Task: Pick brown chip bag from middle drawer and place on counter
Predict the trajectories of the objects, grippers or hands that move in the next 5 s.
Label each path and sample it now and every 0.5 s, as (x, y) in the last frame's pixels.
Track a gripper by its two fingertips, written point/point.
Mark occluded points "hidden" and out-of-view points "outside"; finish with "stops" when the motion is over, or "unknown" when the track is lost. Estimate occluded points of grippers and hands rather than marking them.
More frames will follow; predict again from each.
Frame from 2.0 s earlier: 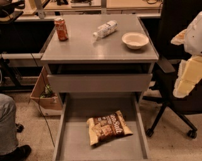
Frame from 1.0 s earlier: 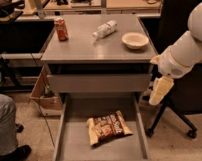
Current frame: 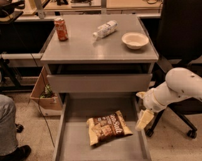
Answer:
brown chip bag: (108, 128) (108, 128) (108, 128) (108, 128) (108, 128) (107, 128) (107, 127) (108, 125) (113, 122) (122, 114) (132, 103)
robot gripper with yellow fingers: (136, 94)/(138, 129) (135, 96)/(136, 130) (127, 103)/(127, 135) (120, 110)/(118, 139) (116, 113)/(113, 140) (112, 113)/(109, 137) (109, 115)/(106, 132) (109, 117)/(107, 126) (114, 114)/(111, 122) (125, 106)/(121, 113) (135, 95)/(131, 103)

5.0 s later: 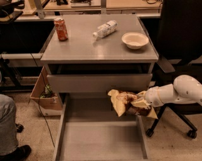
brown chip bag: (132, 103) (131, 100) (127, 87) (122, 69) (117, 52) (109, 43) (101, 34) (100, 36) (100, 38) (100, 40) (98, 49)
robot gripper with yellow fingers: (135, 95)/(131, 103) (134, 91)/(130, 99) (130, 77)/(126, 86) (125, 59)/(120, 69) (120, 40)/(115, 51) (112, 32)/(107, 43) (104, 24)/(100, 34) (103, 26)/(99, 37) (103, 27)/(99, 42) (103, 28)/(99, 48) (107, 24)/(102, 56)

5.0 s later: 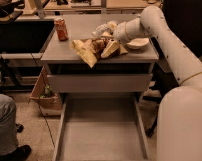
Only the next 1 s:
robot gripper with yellow fingers: (107, 24)/(102, 56) (119, 19)/(113, 54) (136, 12)/(129, 50)

